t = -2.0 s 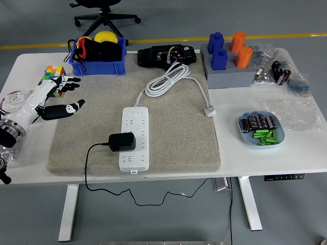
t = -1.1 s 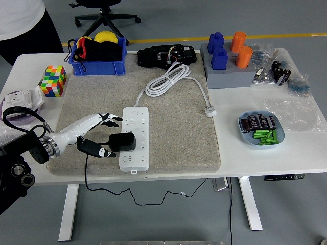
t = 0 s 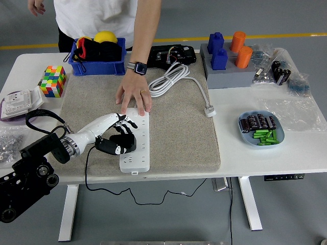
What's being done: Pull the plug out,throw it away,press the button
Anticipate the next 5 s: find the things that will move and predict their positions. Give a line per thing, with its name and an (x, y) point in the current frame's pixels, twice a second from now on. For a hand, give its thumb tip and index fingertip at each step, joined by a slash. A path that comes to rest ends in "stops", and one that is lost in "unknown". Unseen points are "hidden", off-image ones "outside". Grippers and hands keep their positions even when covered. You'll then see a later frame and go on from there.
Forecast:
black power adapter plug: (123, 143) (123, 142) (122, 131) (118, 120) (113, 121) (111, 123) (110, 124) (110, 124) (110, 124) (96, 124) (91, 124)
white and black robot hand: (128, 150)/(136, 128) (130, 150)/(135, 131) (129, 137)/(132, 117) (122, 125)/(125, 105) (117, 124)/(119, 106) (122, 126)/(121, 99) (125, 120)/(119, 88) (110, 105)/(98, 74) (80, 95)/(61, 66) (57, 91)/(36, 66) (48, 92)/(27, 68)
human hand with watch on the right: (118, 103)/(123, 113) (119, 103)/(124, 114) (124, 100)/(128, 110) (132, 97)/(135, 108) (135, 99)/(139, 106) (135, 99)/(140, 106) (135, 99)/(139, 106) (129, 98)/(134, 104) (113, 97)/(119, 100) (90, 113)/(103, 122) (127, 100)/(135, 107)
human hand on the left: (43, 7)/(37, 15) (44, 20)/(39, 27) (45, 25)/(43, 32) (52, 27)/(49, 32) (53, 32)/(51, 37) (55, 32)/(53, 37) (56, 32)/(54, 36) (55, 32)/(53, 37) (55, 32)/(54, 37) (50, 30)/(47, 35) (52, 33)/(50, 38)

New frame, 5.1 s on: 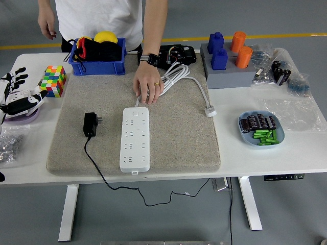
white and black robot hand: (47, 92)/(26, 68) (45, 90)/(24, 67) (48, 91)/(28, 68) (46, 88)/(27, 66) (46, 86)/(28, 64) (46, 85)/(28, 62) (48, 84)/(30, 62) (47, 83)/(30, 62) stops
human hand with watch on the right: (137, 95)/(144, 103) (135, 94)/(136, 106) (134, 95)/(136, 106) (134, 95)/(136, 106) (134, 95)/(136, 106) (134, 95)/(136, 106) (134, 95)/(136, 107) (134, 95)/(136, 106) (135, 95)/(137, 106) (135, 95)/(138, 106) (135, 96)/(139, 106)
human hand on the left: (53, 34)/(52, 39) (57, 35)/(55, 40) (60, 35)/(58, 41) (62, 36)/(60, 41) (63, 36)/(61, 41) (63, 36)/(61, 41) (64, 37)/(63, 43) (64, 37)/(63, 42) (64, 37)/(63, 41) (64, 37)/(63, 41) (62, 38)/(60, 41)

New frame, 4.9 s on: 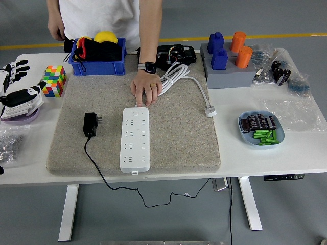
white and black robot hand: (45, 83)/(28, 61) (45, 82)/(28, 61) (45, 83)/(28, 61) (46, 84)/(29, 62) (46, 82)/(29, 61) (45, 81)/(28, 60) (43, 82)/(26, 61) (70, 94)/(58, 70) (117, 121)/(123, 102) (132, 113)/(141, 111) (131, 110)/(139, 111)
human hand on the left: (64, 38)/(62, 41) (55, 38)/(52, 40) (36, 57)/(30, 59) (30, 54)/(24, 57) (14, 28)/(9, 34) (82, 59)/(82, 70) (133, 94)/(134, 110) (134, 90)/(137, 104) (83, 14)/(84, 23) (50, 30)/(48, 34) (46, 34)/(45, 38)

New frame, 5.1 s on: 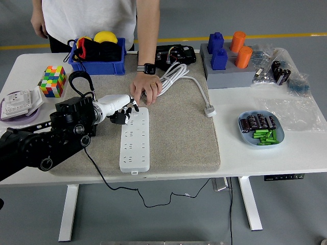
white and black robot hand: (130, 109)/(138, 111) (128, 113)/(137, 114) (129, 99)/(139, 99) (111, 83)/(114, 72) (71, 71)/(59, 52) (33, 62)/(21, 52) (28, 60)/(17, 50) (26, 58)/(16, 47) (26, 57)/(16, 46) (26, 55)/(16, 43) (26, 53)/(15, 41)
human hand with watch on the right: (133, 95)/(136, 106) (133, 95)/(136, 106) (133, 95)/(136, 107) (125, 65)/(131, 74) (77, 21)/(86, 23) outside outside outside outside outside outside
human hand on the left: (46, 34)/(45, 38) (47, 35)/(46, 39) (53, 28)/(53, 31) (55, 24)/(55, 28) outside outside outside outside outside outside outside

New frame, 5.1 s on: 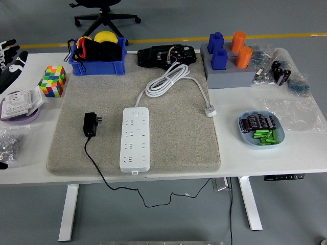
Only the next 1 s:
white and black robot hand: (26, 52)/(15, 41) (29, 52)/(19, 41) (33, 54)/(25, 43)

